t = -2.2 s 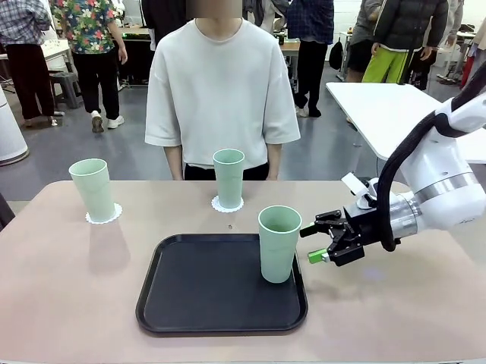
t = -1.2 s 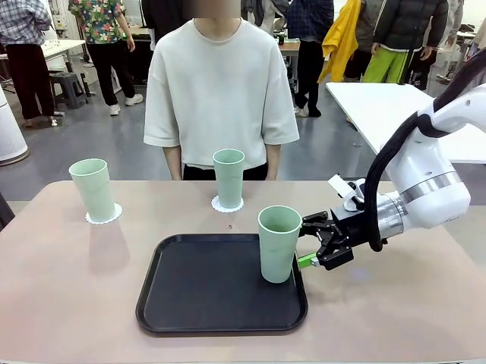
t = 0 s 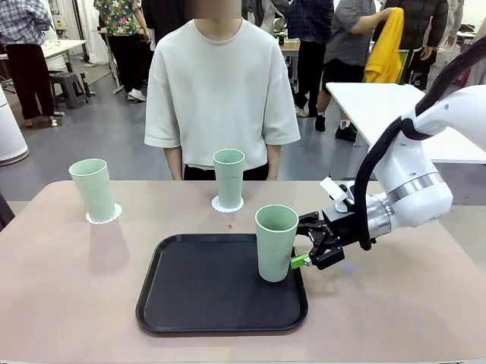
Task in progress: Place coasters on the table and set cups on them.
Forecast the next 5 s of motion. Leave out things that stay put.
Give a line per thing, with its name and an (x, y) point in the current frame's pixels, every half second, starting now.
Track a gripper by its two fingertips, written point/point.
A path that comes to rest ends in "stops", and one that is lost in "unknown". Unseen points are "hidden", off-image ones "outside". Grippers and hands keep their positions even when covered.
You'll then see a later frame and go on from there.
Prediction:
light green plastic cup: (276, 243) (276, 243) (276, 243) (273, 239) (278, 225) (299, 195) (319, 166) (326, 161) (382, 153) (408, 132) (412, 136)
robot's right gripper: (282, 238)/(292, 262) (278, 238)/(288, 262) (271, 240)/(282, 265) (264, 242)/(269, 256) (263, 238)/(270, 259) (269, 220)/(275, 240) (305, 171)/(309, 186) (318, 170)/(322, 183) (368, 161)/(375, 176) (400, 139)/(408, 151) (399, 140)/(407, 151)

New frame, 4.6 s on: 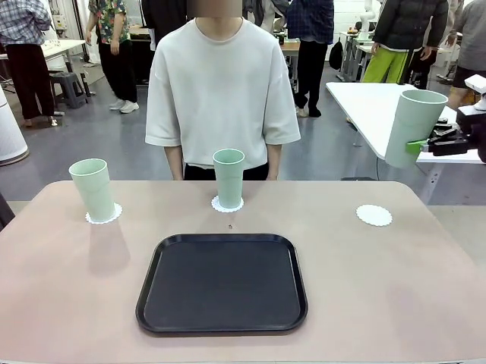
light green plastic cup: (413, 127) (412, 138) (405, 160) (397, 173) (391, 179) (385, 186) (382, 189) (383, 189) stops
robot's right gripper: (400, 137)/(406, 148) (399, 140)/(407, 152) (394, 172)/(402, 183) (385, 177)/(393, 188) (380, 184)/(387, 196) (375, 191)/(382, 202) (373, 192)/(379, 204) (374, 193)/(380, 205) (375, 194)/(381, 206) (376, 194)/(384, 208) (376, 195)/(385, 209)

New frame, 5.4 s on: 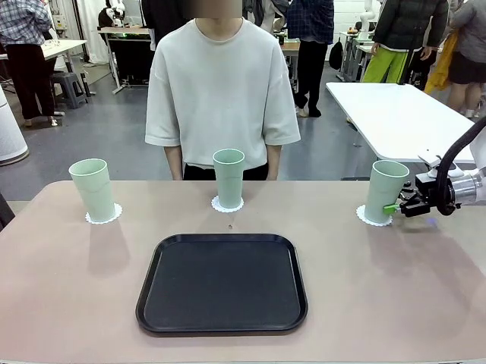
robot's right gripper: (376, 196)/(385, 210) (379, 199)/(387, 212) (384, 202)/(391, 215) (404, 205)/(410, 217) (439, 176)/(445, 194) (453, 151)/(456, 177) (454, 151)/(458, 178) (456, 162)/(457, 184) (464, 184)/(453, 188) (468, 182)/(457, 186) (467, 182)/(457, 186)

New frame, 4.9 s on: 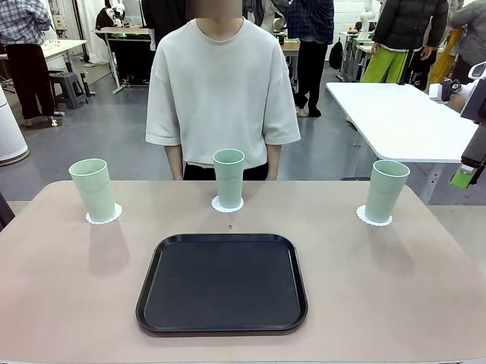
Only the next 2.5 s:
robot's right gripper: (467, 182)/(457, 186) (460, 181)/(453, 178) outside outside outside outside

